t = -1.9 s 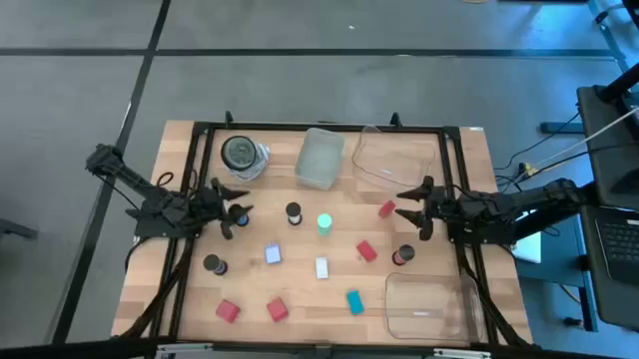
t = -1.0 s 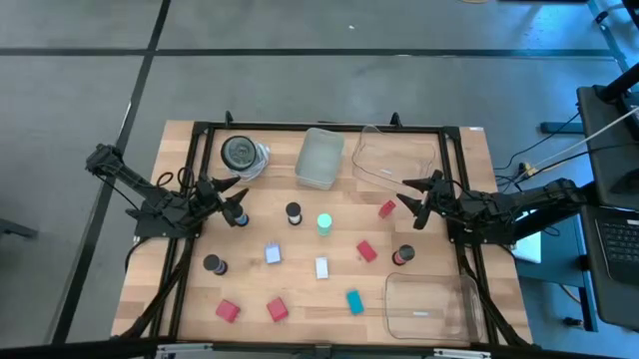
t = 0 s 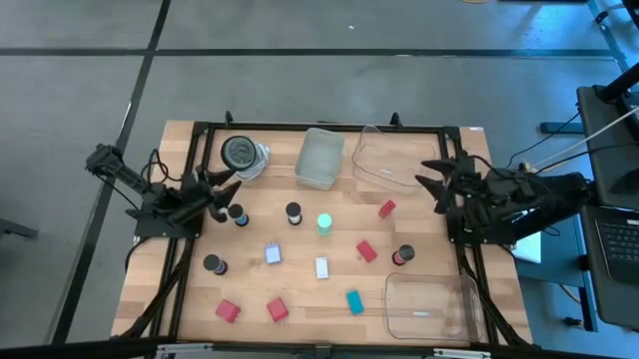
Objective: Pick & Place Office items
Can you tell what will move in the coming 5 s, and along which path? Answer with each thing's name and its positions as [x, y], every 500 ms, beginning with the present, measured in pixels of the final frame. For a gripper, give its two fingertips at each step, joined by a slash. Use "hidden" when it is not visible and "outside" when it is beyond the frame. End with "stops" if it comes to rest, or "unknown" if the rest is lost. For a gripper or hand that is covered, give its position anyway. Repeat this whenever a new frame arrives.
red block: [386, 208] hidden hidden hidden hidden hidden hidden hidden hidden [388, 140] hidden
robot's right gripper: [415, 176]/[422, 163] [402, 205]/[404, 188] [387, 216]/[385, 199] [387, 219]/[383, 204] [391, 217]/[384, 203] [390, 213]/[385, 201] [389, 215]/[385, 207] [390, 214]/[387, 207] [378, 185]/[377, 176] [393, 139]/[398, 132] [389, 142]/[394, 137]

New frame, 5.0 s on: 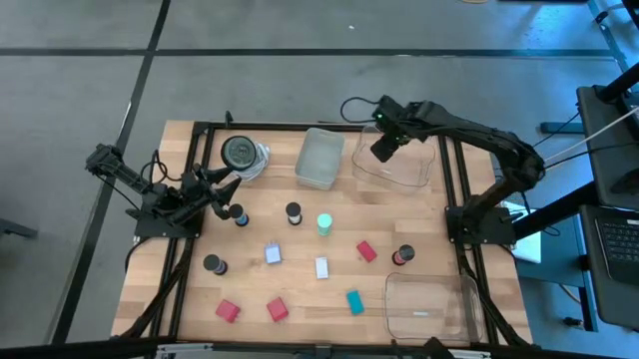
robot's left gripper: [235, 168]/[242, 179] [235, 168]/[242, 179] [235, 168]/[242, 179] [235, 168]/[242, 179] [235, 168]/[242, 179] [236, 168]/[242, 181] [253, 182]/[260, 200] [278, 222]/[277, 245] [274, 251]/[262, 268] [281, 246]/[264, 254] [278, 249]/[264, 253]
robot's right gripper: [389, 142]/[394, 137] [385, 165]/[390, 160] [384, 165]/[390, 160] [384, 165]/[390, 159] [385, 166]/[395, 157] [385, 148]/[395, 137] [387, 154]/[397, 142] [386, 161]/[396, 148] stops

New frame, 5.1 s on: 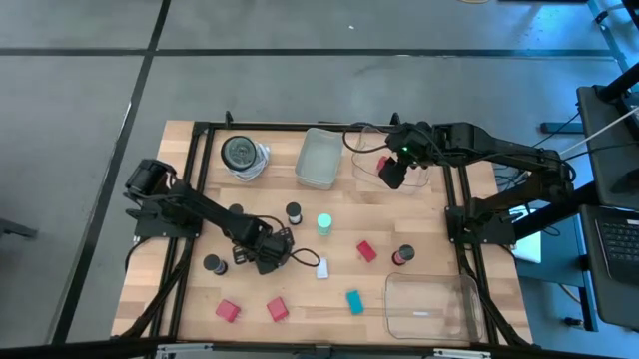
pale blue block: hidden hidden hidden [307, 165] [317, 140] [322, 133] [326, 132] [329, 131] [330, 131] [349, 129] hidden
robot's left gripper: [279, 249]/[266, 254] [287, 241]/[277, 251] [294, 199]/[292, 214] [307, 148]/[313, 164] [315, 129]/[323, 142] [319, 126]/[328, 140] [325, 127]/[334, 141] [325, 126]/[333, 140] [324, 125]/[334, 142] [298, 121]/[313, 137] [312, 138]/[324, 157]
robot's right gripper: [385, 162]/[395, 150] [386, 161]/[396, 149] [379, 170]/[389, 158] [347, 158]/[354, 148] [332, 151]/[341, 140] [327, 138]/[338, 124] [327, 136]/[338, 124] [329, 133]/[334, 128] [328, 134]/[333, 128] [348, 134]/[353, 129] [395, 151]/[401, 146]

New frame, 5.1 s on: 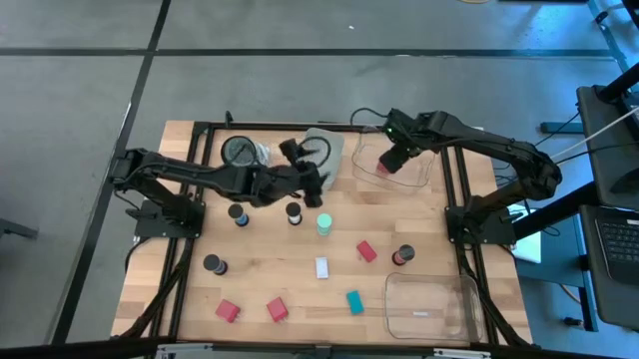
robot's left gripper: [321, 151]/[330, 172] [320, 167]/[324, 185] [289, 151]/[294, 164] [276, 153]/[280, 163] [276, 153]/[280, 164] [268, 156]/[272, 167] [262, 159]/[270, 176] [262, 160]/[270, 176] stops
robot's right gripper: [399, 154]/[405, 149] [409, 160]/[415, 156] [403, 166]/[409, 162] [404, 170]/[410, 166] [401, 170]/[410, 164] [397, 153]/[407, 145] [359, 170]/[365, 159] [340, 210]/[339, 196] [330, 235]/[326, 214] [325, 230]/[322, 211] [322, 230]/[320, 211]

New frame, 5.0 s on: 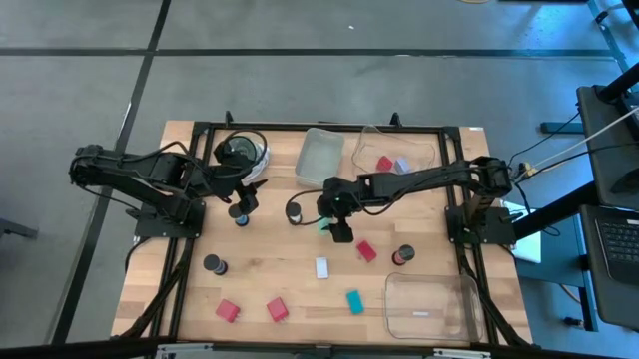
mint green bottle: [324, 224] [325, 224] [326, 223] [325, 215] [328, 180] [332, 147] stops
robot's right gripper: [322, 230]/[320, 211] [323, 228]/[321, 211] [323, 226]/[321, 213] [323, 219]/[322, 206] [330, 157]/[335, 145] [329, 144]/[336, 135] stops

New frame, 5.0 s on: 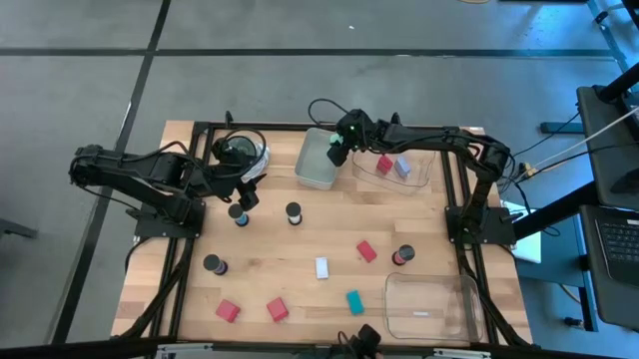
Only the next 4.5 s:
robot's left gripper: [257, 158]/[266, 174] [257, 158]/[266, 174] [257, 158]/[266, 174] [258, 161]/[267, 177] [270, 182]/[274, 199] [291, 200]/[294, 216] [291, 207]/[295, 223] [276, 202]/[283, 217] [284, 200]/[285, 217] [288, 196]/[289, 214]
robot's right gripper: [332, 143]/[340, 134] [329, 144]/[340, 133] [334, 140]/[344, 126] [311, 204]/[310, 185] [327, 203]/[329, 182] [344, 201]/[348, 181] stops

